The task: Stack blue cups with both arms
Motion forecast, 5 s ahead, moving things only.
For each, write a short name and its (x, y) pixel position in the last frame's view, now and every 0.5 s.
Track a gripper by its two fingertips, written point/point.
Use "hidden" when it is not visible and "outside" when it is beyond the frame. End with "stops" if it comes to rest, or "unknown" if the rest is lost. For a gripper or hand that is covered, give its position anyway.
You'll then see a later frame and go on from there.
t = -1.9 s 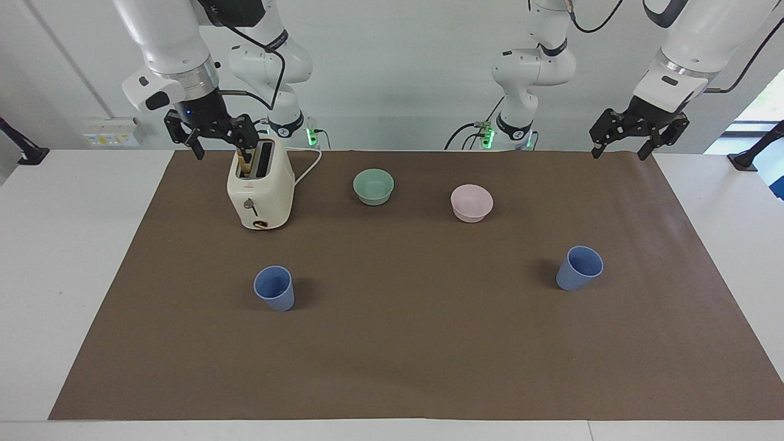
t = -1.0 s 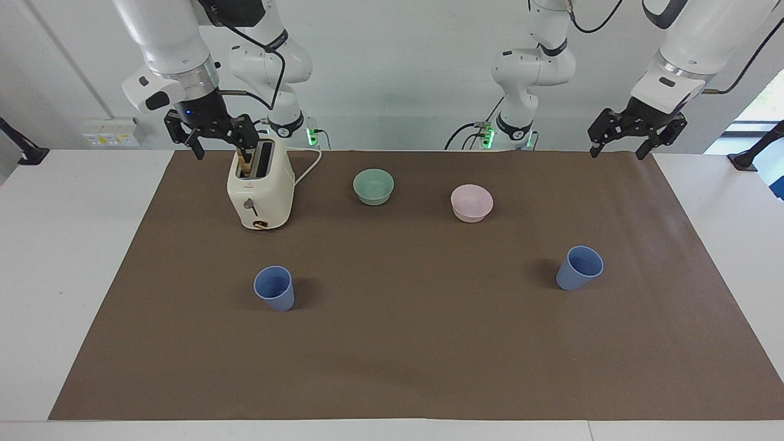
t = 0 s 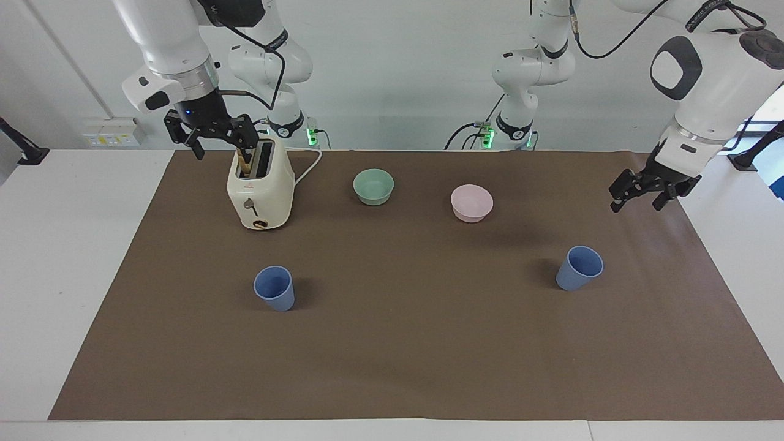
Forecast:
blue cup: (579, 268) (579, 268) (579, 268) (579, 268) (590, 264) (564, 257) (495, 249) (447, 254) (426, 256) stops
robot's left gripper: (617, 210)/(656, 208) (611, 245)/(647, 242) (589, 261)/(622, 256) (587, 266)/(602, 264) (596, 268)/(597, 268) (595, 253)/(596, 253) (508, 244)/(509, 244) (454, 252)/(455, 252) (433, 253)/(435, 253) (427, 256)/(441, 251) (461, 256)/(493, 247)

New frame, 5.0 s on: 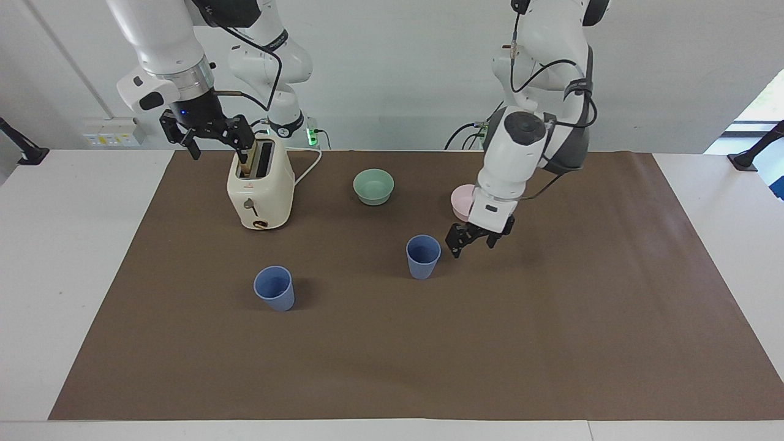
blue cup: (274, 288) (274, 288) (274, 288) (274, 288) (274, 288) (274, 288) (274, 288) (277, 284) (302, 257) (342, 220) (387, 210)
robot's left gripper: (456, 256)/(488, 247) (536, 224)/(571, 219) (571, 205)/(610, 205) (589, 170)/(631, 172) (594, 155)/(636, 157) stops
robot's right gripper: (199, 156)/(243, 160) (197, 158)/(241, 162) (197, 167)/(241, 170) (190, 202)/(234, 206) (194, 251)/(236, 255) (213, 277)/(253, 279) (235, 278)/(271, 279) (253, 281)/(259, 281) (278, 249)/(280, 249) (316, 195)/(318, 195) (376, 196)/(378, 195)

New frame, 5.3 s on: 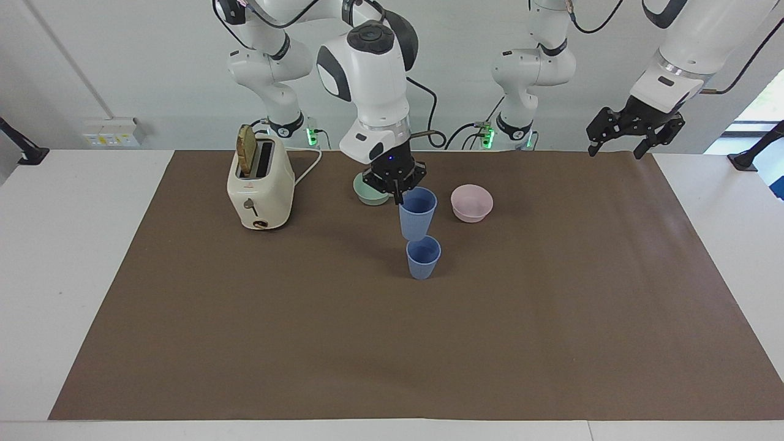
blue cup: (416, 213) (431, 224) (426, 232) (425, 240) (424, 251) stops
robot's right gripper: (398, 202)/(399, 202) (414, 215)/(416, 214) (405, 223)/(406, 223) (408, 231)/(409, 231) (398, 233)/(419, 230) (333, 206)/(374, 205) (266, 161)/(309, 164) (231, 144)/(275, 148) (219, 151)/(264, 152) stops

